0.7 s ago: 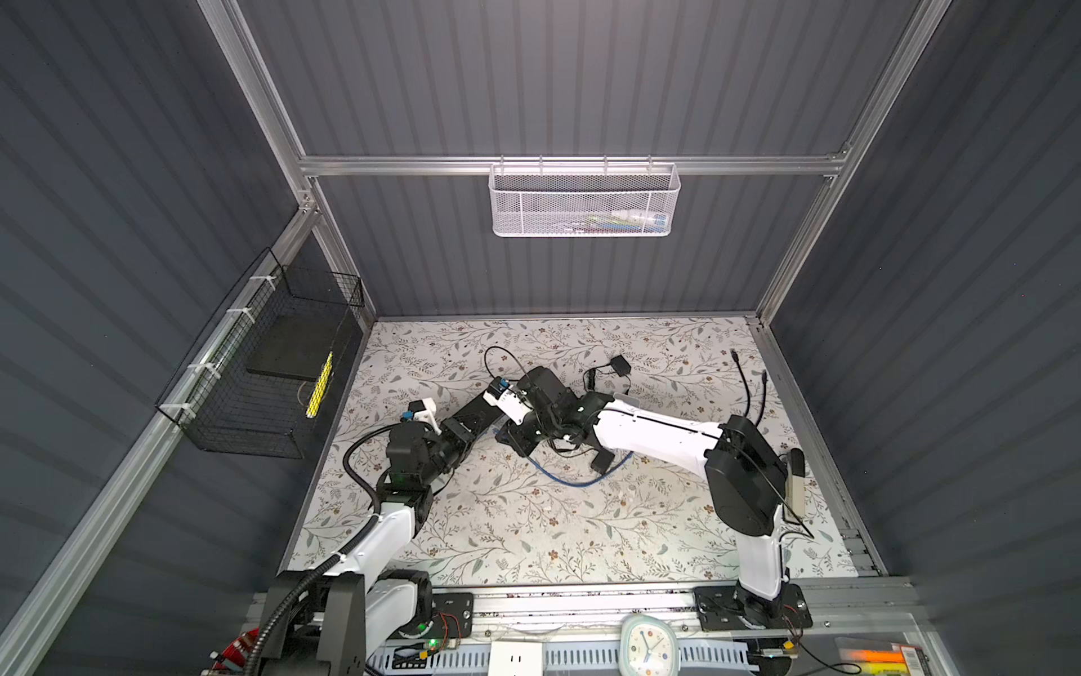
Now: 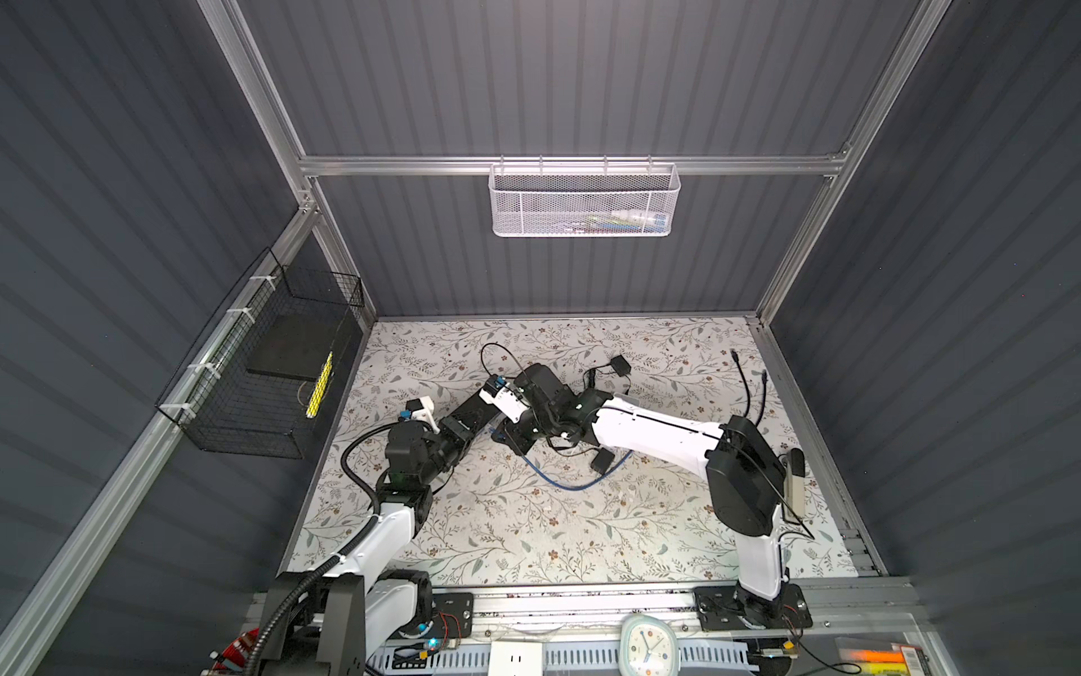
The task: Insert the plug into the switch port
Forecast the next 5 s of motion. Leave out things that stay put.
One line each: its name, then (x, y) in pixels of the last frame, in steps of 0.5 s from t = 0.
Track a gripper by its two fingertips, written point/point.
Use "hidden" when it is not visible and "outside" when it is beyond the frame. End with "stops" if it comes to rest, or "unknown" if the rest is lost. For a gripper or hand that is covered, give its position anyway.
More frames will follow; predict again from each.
black network switch: (475, 412) (475, 412) (475, 412) (471, 411) (467, 408) (459, 409) (455, 408) (458, 390) (453, 377) (441, 387) (432, 401)
blue ethernet cable: (562, 478) (562, 478) (562, 478) (559, 478) (555, 475) (549, 475) (546, 473) (537, 470) (525, 468) (515, 472) (511, 477)
black power adapter with cord: (601, 460) (601, 460) (601, 460) (601, 460) (598, 458) (595, 455) (590, 453) (587, 452) (576, 445) (559, 433) (555, 431)
robot's left gripper: (480, 418)/(483, 412) (480, 417)/(483, 411) (480, 419)/(483, 413) (478, 418)/(481, 412) (479, 412)/(483, 406) (475, 414)/(479, 407) (470, 413)/(474, 407) (463, 401)/(467, 394) (441, 376)/(446, 369) (439, 394)/(445, 387) (427, 413)/(434, 406)
robot's right gripper: (493, 439)/(496, 435) (493, 439)/(496, 435) (493, 436)/(496, 433) (489, 434)/(492, 430) (487, 427)/(491, 423) (482, 426)/(485, 422) (478, 427)/(482, 422) (494, 413)/(506, 400) (550, 404)/(571, 390) (574, 448)/(595, 443) (565, 468)/(587, 466)

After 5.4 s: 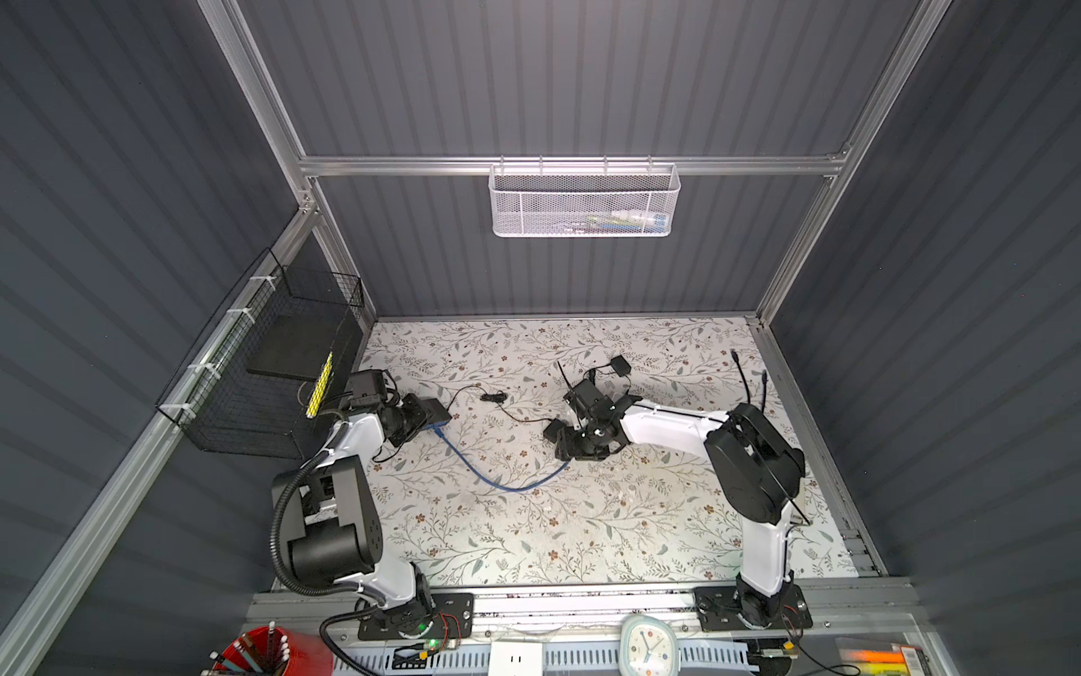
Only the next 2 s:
robot's left gripper: (424, 421)/(431, 414) (415, 432)/(440, 405) (387, 425)/(419, 399) (377, 441)/(415, 421) (401, 422)/(440, 410)
robot's right gripper: (556, 456)/(578, 456) (551, 424)/(573, 424) (576, 426)/(613, 422) (631, 400)/(671, 400) (702, 410)/(749, 417)

